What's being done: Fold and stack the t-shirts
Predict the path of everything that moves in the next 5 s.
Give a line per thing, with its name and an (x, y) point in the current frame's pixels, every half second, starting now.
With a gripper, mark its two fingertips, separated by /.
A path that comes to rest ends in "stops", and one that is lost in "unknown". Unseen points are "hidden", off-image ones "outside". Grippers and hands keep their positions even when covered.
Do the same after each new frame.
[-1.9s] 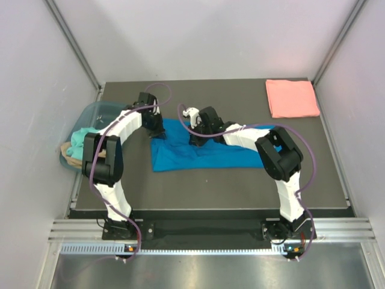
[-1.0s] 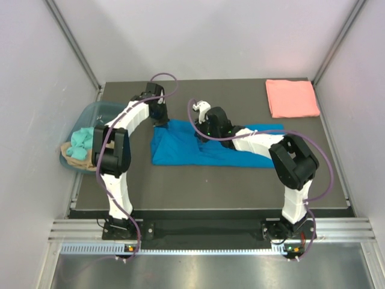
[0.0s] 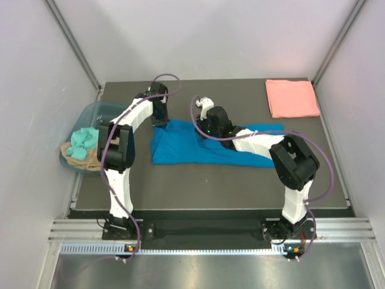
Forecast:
robot's left gripper: (164, 128)/(164, 128) (158, 130)/(163, 129) (171, 144)/(178, 143) (168, 153)/(175, 151) (168, 153)/(175, 152) (168, 153)/(175, 152) (166, 152)/(173, 151) (163, 151)/(170, 150) (157, 145)/(165, 144) (163, 144)/(171, 144) (161, 143)/(169, 143)
robot's right gripper: (196, 130)/(196, 130) (222, 120)/(227, 122) (237, 143)/(240, 145) (236, 153)/(239, 155) (239, 152)/(241, 154) (240, 151)/(242, 153) (242, 151)/(242, 151) (244, 149)/(244, 149) (259, 140)/(264, 143) (281, 159)/(284, 162) (286, 161)/(288, 164)

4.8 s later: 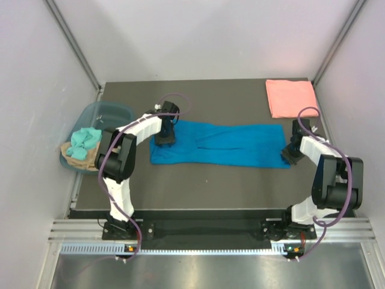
blue t-shirt: (217, 144) (217, 144) (218, 144) (218, 144) (218, 144) (219, 143) (220, 133) stops
robot's left gripper: (161, 146)/(169, 145) (159, 137)/(168, 137) (151, 159)/(159, 159) (149, 154)/(157, 154) (159, 140)/(167, 138) (167, 136)/(175, 135) (174, 114)/(183, 113) (215, 132)/(224, 132) (253, 162)/(260, 166) (243, 160)/(248, 159) (259, 163)/(264, 159)
robot's right gripper: (285, 161)/(287, 163) (288, 163)/(290, 166) (286, 164)/(288, 166) (286, 164)/(289, 167) (278, 139)/(289, 149) (273, 128)/(284, 137) (273, 124)/(285, 132) (281, 120)/(295, 128) (299, 123)/(316, 129) (303, 127)/(319, 135) (309, 129)/(326, 137)

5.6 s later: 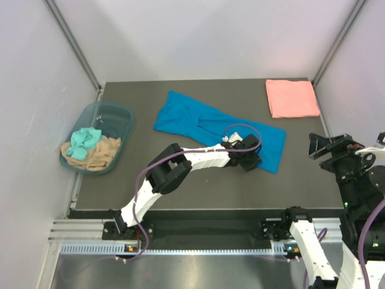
blue t-shirt: (220, 132) (220, 132) (220, 132) (219, 134) (218, 144) (217, 149) (217, 149) (217, 149) (217, 149) (216, 147) (211, 142)
robot's left gripper: (256, 166)/(261, 162) (256, 166)/(260, 162) (257, 165)/(257, 165) (253, 168)/(253, 168) (238, 187)/(238, 187) (221, 198)/(229, 194) (193, 164)/(205, 159) (157, 146)/(167, 139) (157, 133)/(165, 128) (161, 116)/(161, 116) (165, 101)/(166, 101)
robot's right gripper: (314, 131)/(331, 140) (316, 132)/(334, 141) (319, 133)/(338, 142) (307, 134)/(326, 142) (293, 134)/(312, 141) (280, 141)/(296, 148) (273, 146)/(286, 151) (265, 161)/(275, 167) (265, 158)/(275, 163) (265, 154)/(276, 160) (263, 149)/(275, 155)

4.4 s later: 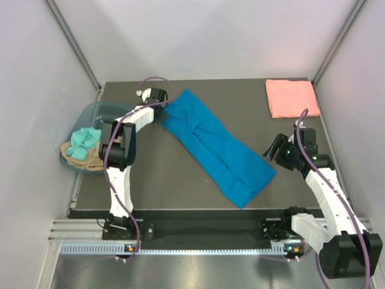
blue t-shirt: (217, 149) (213, 143) (209, 140) (209, 140) (209, 140) (209, 140) (207, 142) (205, 144) (201, 149) (198, 153) (196, 154)
robot's left gripper: (160, 121)/(160, 121) (164, 103)/(164, 103) (162, 104)/(169, 99) (202, 158)/(211, 157) (208, 191)/(216, 191) (207, 193)/(214, 193) (212, 193)/(212, 193) (202, 200)/(202, 200) (184, 209)/(184, 209) (179, 210)/(179, 210) (173, 210)/(173, 210)
robot's right gripper: (265, 155)/(276, 161) (263, 151)/(275, 157) (263, 146)/(275, 152) (263, 149)/(274, 155) (263, 151)/(275, 157) (264, 153)/(276, 158) (264, 153)/(276, 158) (263, 155)/(275, 160) (240, 185)/(250, 187) (229, 198)/(238, 198) (228, 203)/(228, 203)

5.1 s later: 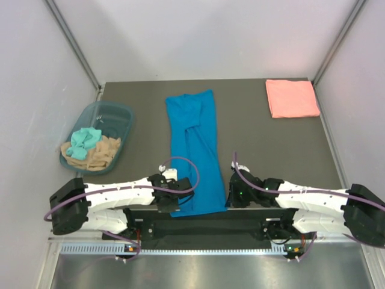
blue t-shirt: (195, 154) (195, 155) (195, 155) (195, 155) (195, 155) (197, 147) (199, 139) stops
robot's left gripper: (170, 210)/(170, 210) (175, 183)/(185, 182) (169, 125)/(177, 122) (168, 110)/(175, 107) (169, 103)/(175, 100) (176, 98)/(176, 98) (178, 90)/(180, 88) (173, 91)/(180, 87) (192, 149)/(198, 149) (168, 179)/(178, 178) (164, 184)/(173, 183)
robot's right gripper: (226, 205)/(226, 205) (223, 178)/(232, 179) (216, 114)/(222, 114) (212, 103)/(218, 104) (209, 96)/(213, 97) (211, 93)/(211, 93) (221, 77)/(222, 78) (227, 90)/(233, 95) (225, 123)/(234, 125) (225, 175)/(234, 175) (220, 186)/(226, 186)

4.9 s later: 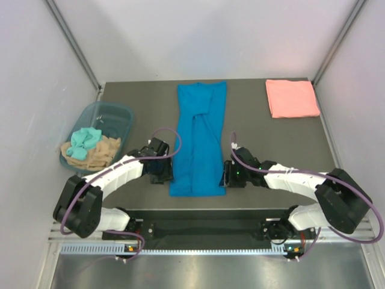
blue t-shirt: (199, 140) (201, 141) (202, 142) (202, 142) (203, 143) (203, 144) (203, 144) (204, 146) (205, 148) (205, 147) (204, 143)
robot's left gripper: (164, 183)/(174, 181) (166, 187)/(175, 186) (168, 194)/(178, 192) (175, 196)/(175, 196) (174, 197)/(177, 196) (172, 201)/(178, 200) (172, 201)/(178, 200) (177, 201)/(177, 201) (178, 201)/(178, 201) (183, 192)/(183, 192) (184, 158)/(184, 158)
robot's right gripper: (220, 185)/(227, 185) (227, 187)/(227, 187) (229, 192)/(233, 193) (230, 194)/(230, 194) (231, 195)/(231, 195) (232, 197)/(232, 197) (233, 197)/(233, 197) (233, 199)/(233, 199) (234, 203)/(234, 203) (231, 194)/(231, 194) (226, 161)/(226, 161)

